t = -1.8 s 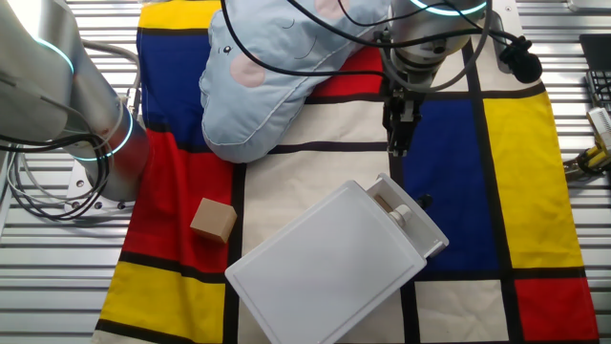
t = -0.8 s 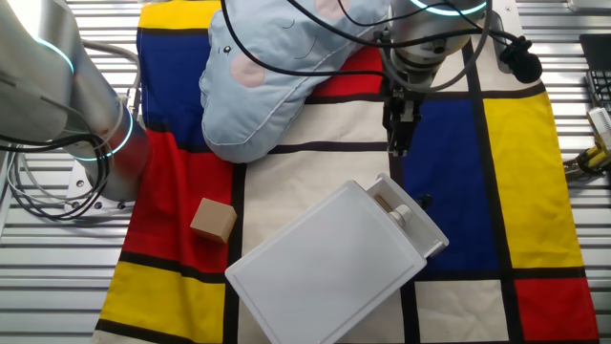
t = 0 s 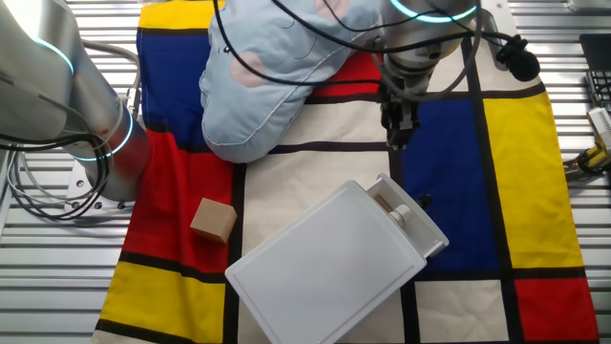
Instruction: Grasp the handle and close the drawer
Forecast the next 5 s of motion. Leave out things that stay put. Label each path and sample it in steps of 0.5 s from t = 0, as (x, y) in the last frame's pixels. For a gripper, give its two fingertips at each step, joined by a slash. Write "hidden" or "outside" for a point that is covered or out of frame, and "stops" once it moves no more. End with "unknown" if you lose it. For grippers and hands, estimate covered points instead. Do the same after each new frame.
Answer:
gripper: (386, 111)/(393, 141) (389, 124)/(390, 129) (389, 127)/(389, 127) (388, 128)/(388, 128) (387, 128)/(387, 128) (386, 128)/(386, 128) (388, 128)/(388, 128) (390, 131)/(390, 131) (406, 145)/(406, 145) (433, 149)/(433, 149) (438, 166)/(438, 166)

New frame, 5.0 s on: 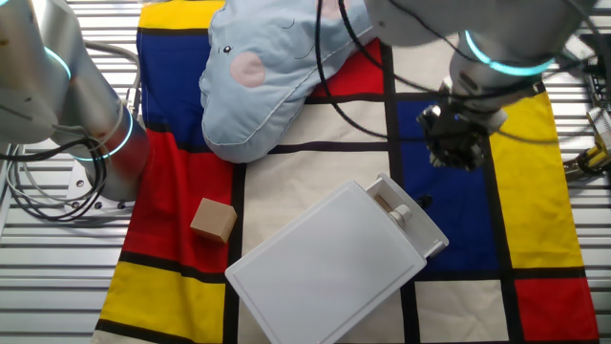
gripper: (437, 164)/(437, 164) (440, 173)/(440, 173) (442, 179)/(442, 179) (440, 180)/(442, 182) (436, 178)/(444, 185) (435, 180)/(443, 188) (431, 184)/(438, 191) (430, 186)/(437, 194) (429, 188)/(437, 196) (429, 190)/(437, 198) (425, 188)/(440, 204)

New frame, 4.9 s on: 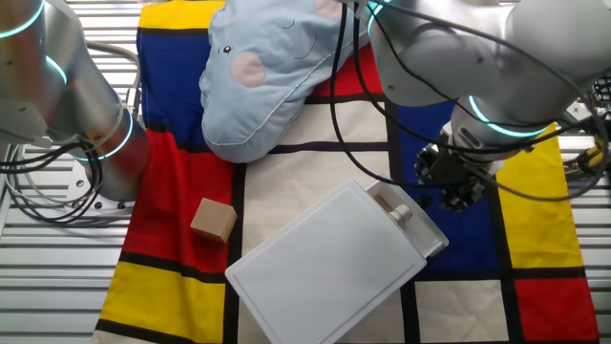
gripper: (425, 189)/(440, 204) (424, 190)/(438, 206) (423, 192)/(437, 207) (422, 193)/(437, 209) (422, 194)/(437, 209) (422, 194)/(436, 209) (418, 194)/(433, 210) (420, 195)/(432, 208) (422, 198)/(429, 206) stops

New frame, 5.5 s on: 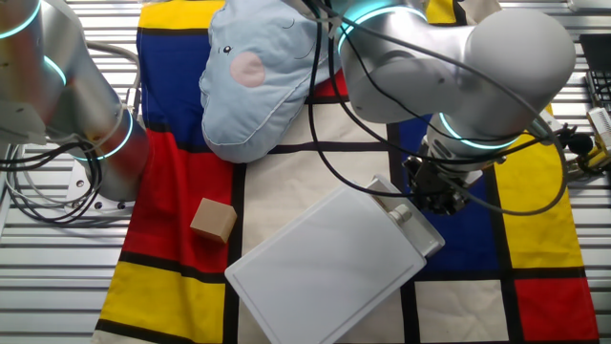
white drawer with black knob: (352, 248) (349, 249) (346, 250) (342, 252) (338, 254) (336, 254) (334, 255) (331, 256) (328, 258) stops
gripper: (417, 198)/(425, 206) (415, 198)/(423, 206) (412, 199)/(419, 207) (408, 201)/(416, 209) (406, 203)/(414, 211) (404, 204)/(411, 212) (402, 204)/(410, 213) (399, 206)/(406, 214) (396, 207)/(403, 215) stops

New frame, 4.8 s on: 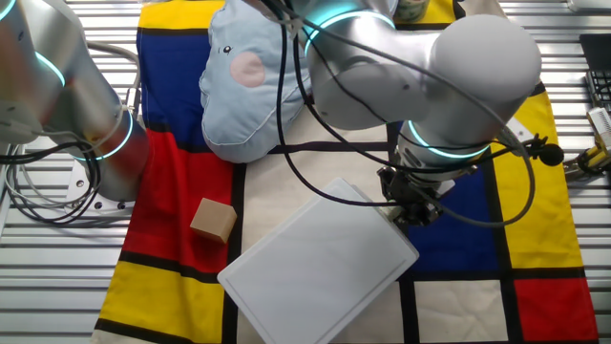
gripper: (394, 209)/(402, 217) (394, 209)/(401, 217) (393, 209)/(400, 218) (391, 211)/(399, 219) (391, 211)/(398, 219) (390, 212)/(397, 220) (388, 213)/(395, 221) (387, 213)/(394, 222) stops

